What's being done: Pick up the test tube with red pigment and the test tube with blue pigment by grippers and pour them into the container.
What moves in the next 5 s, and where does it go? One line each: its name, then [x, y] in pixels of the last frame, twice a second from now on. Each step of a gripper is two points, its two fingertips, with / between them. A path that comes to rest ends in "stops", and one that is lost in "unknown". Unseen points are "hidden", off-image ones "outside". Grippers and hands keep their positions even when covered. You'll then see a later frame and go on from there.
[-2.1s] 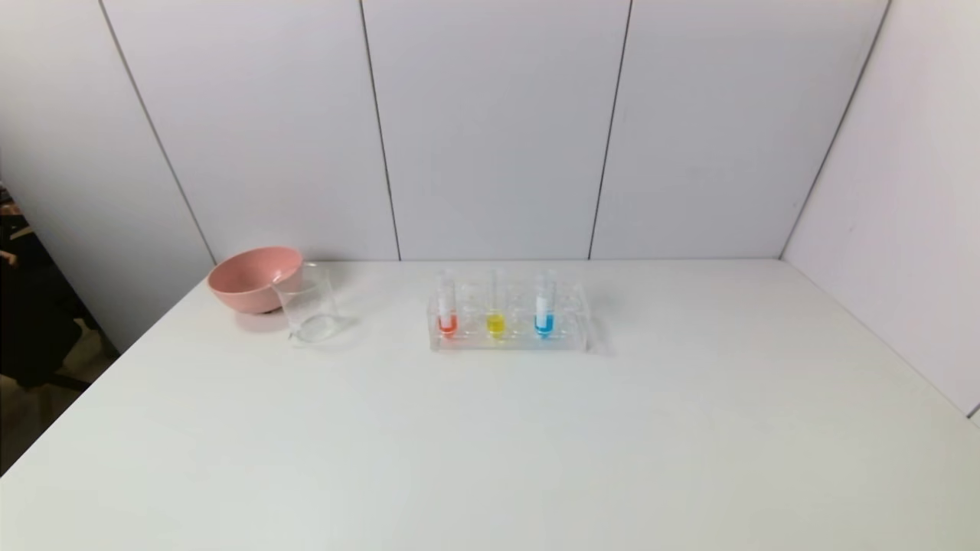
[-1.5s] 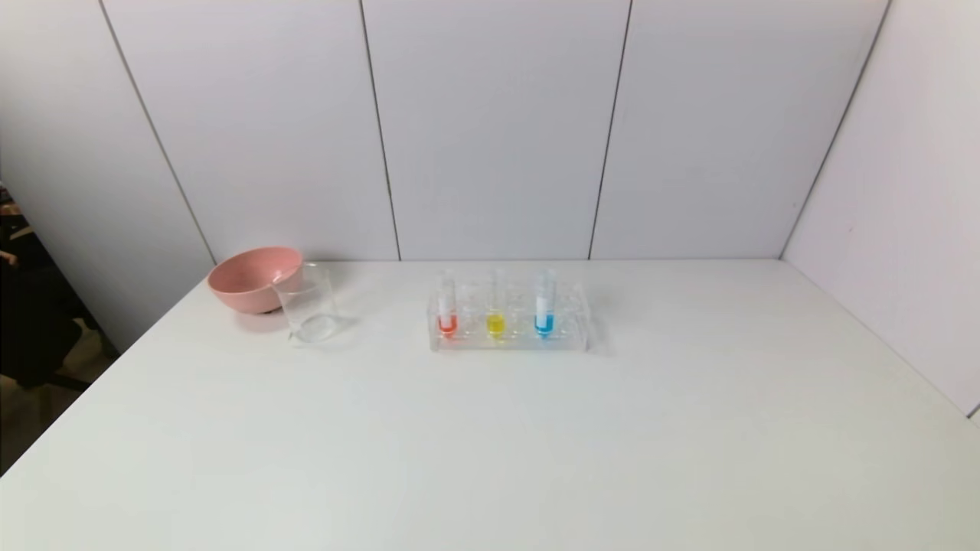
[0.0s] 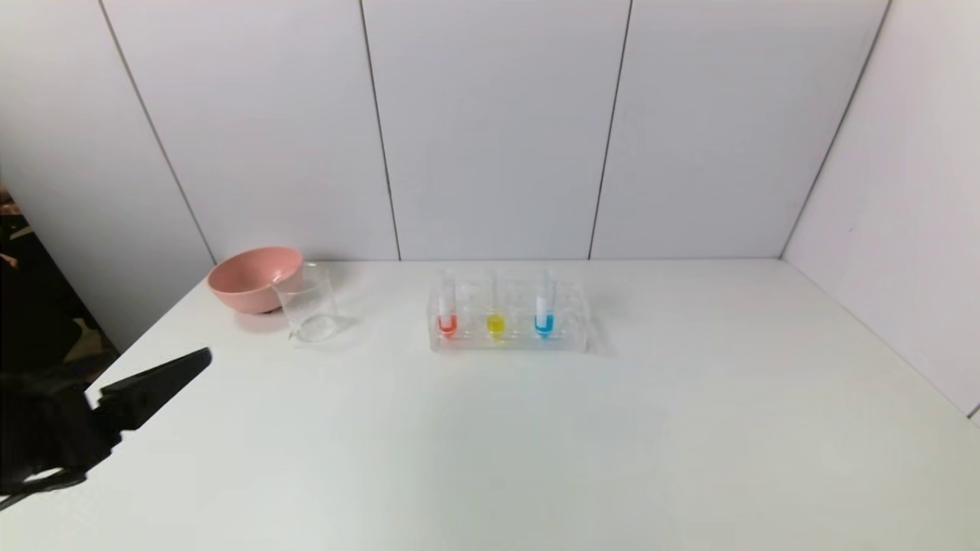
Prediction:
test tube with red pigment: [447, 305] [447, 305] hidden hidden hidden hidden hidden hidden hidden hidden [315, 271]
robot's left gripper: [117, 359]/[203, 355] [281, 296]/[357, 296] [352, 292]/[429, 293] [395, 301]/[466, 298] [405, 288]/[470, 284] [415, 290]/[470, 287] [437, 290]/[451, 289] [437, 276]/[452, 275] [435, 235]/[451, 234] [431, 244]/[446, 245] [303, 253]/[317, 255]

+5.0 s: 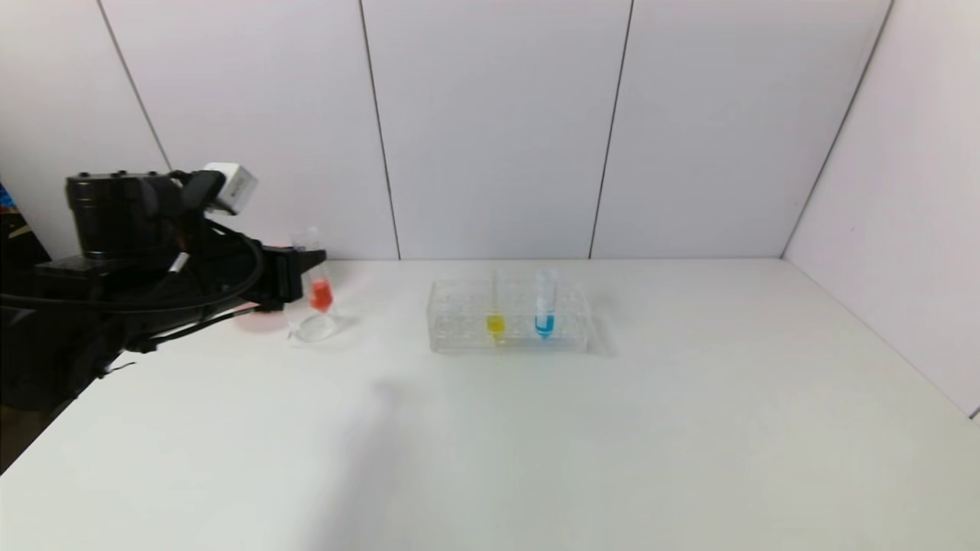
test tube with red pigment: [315, 271] [218, 280] [208, 269] [223, 259] [238, 261] [245, 264] [251, 267] [251, 271] [249, 271] [245, 272] [240, 270]
robot's left gripper: [303, 253]/[317, 255] [197, 260]/[207, 265] [202, 260]/[211, 265] [220, 240]/[230, 245] [242, 244]/[251, 252] [252, 252]/[259, 263] [259, 246]/[264, 258] [258, 256]/[262, 268] stops

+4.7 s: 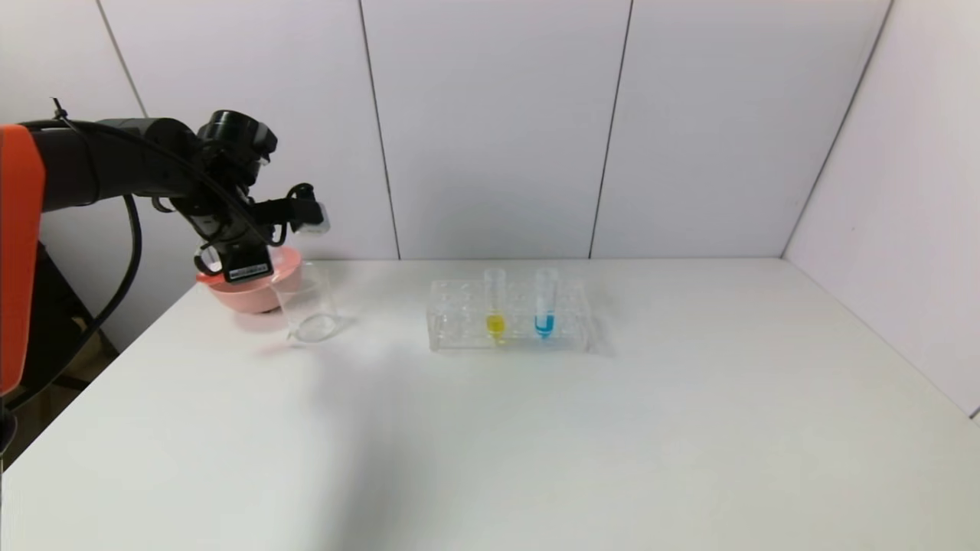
test tube with red pigment: [243, 271] [236, 269] [231, 266] [231, 262] [241, 262] [252, 262] [258, 259] [284, 242] [279, 216] [221, 205] [210, 219]
robot's left gripper: [254, 253]/[257, 265] [248, 252]/[251, 265] [245, 251]/[247, 264] [247, 248]/[248, 262] [255, 247]/[255, 261] [260, 250]/[260, 264] [273, 247]/[276, 260] [303, 212]/[313, 218] [276, 204]/[289, 207] [204, 187]/[221, 187] [189, 208]/[205, 207]

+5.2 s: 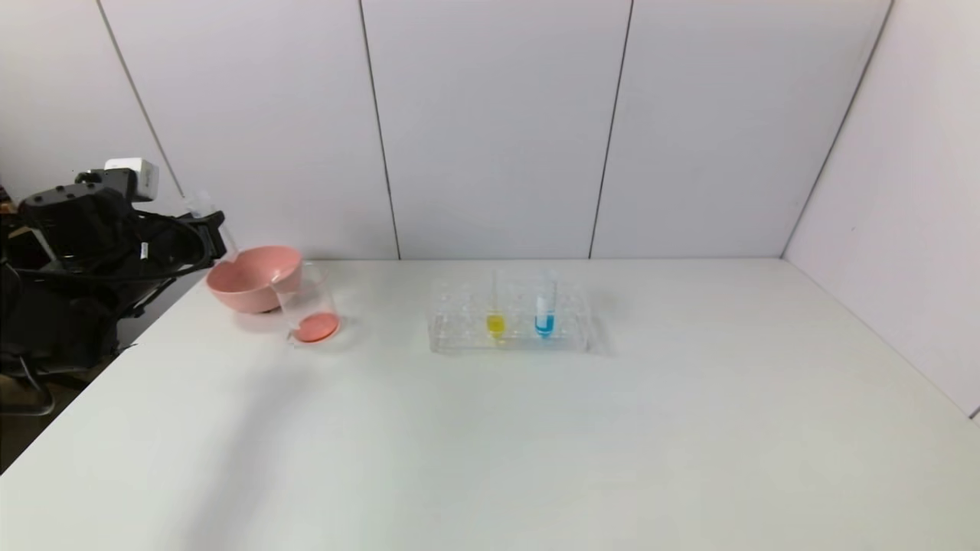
test tube with red pigment: [216, 228] [231, 244] [257, 275] [263, 280] hidden [263, 280] stops
robot's left gripper: [200, 218]/[215, 217] [212, 231]/[229, 230] [198, 231]/[252, 228] [210, 223]/[282, 218] [293, 252]/[378, 245] [402, 301]/[496, 291] [514, 351]/[603, 347] [524, 338]/[602, 337] [523, 303]/[590, 302] [519, 295]/[580, 295] [541, 294]/[556, 293]

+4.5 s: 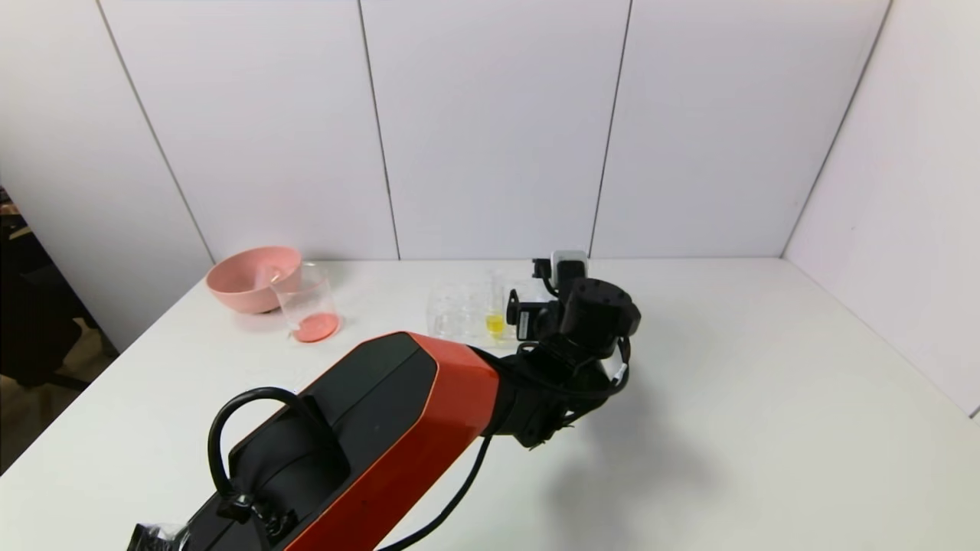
test tube with blue pigment: [545, 305] hidden hidden hidden hidden hidden hidden [239, 245] [203, 250] [216, 236] [226, 248]
robot's left gripper: [518, 295]/[580, 295] [541, 293]/[556, 293] [542, 289]/[557, 288] [545, 261]/[561, 261] [546, 247]/[563, 246] [543, 243]/[561, 244] [463, 240]/[481, 243] [261, 228]/[272, 230] [207, 235]/[215, 239] [221, 227]/[230, 230] [234, 236]/[243, 240]

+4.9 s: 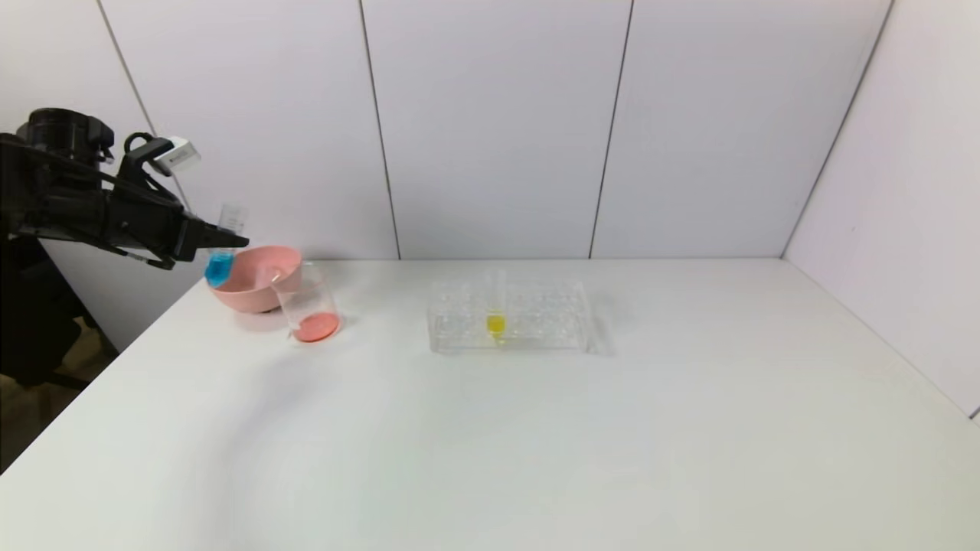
test tube with blue pigment: [225, 246] [232, 256] [238, 266] [242, 274] [238, 275] [243, 272] [248, 272] [252, 272] [252, 269] [249, 266] [243, 265]
robot's left gripper: [231, 236]/[240, 241] [250, 250]/[258, 257] [255, 253]/[262, 264] [253, 263]/[258, 275] [249, 266]/[253, 280] [256, 262]/[260, 275] [261, 262]/[265, 276] [261, 263]/[264, 276] [261, 261]/[264, 275] [257, 263]/[260, 277] [251, 260]/[253, 275]

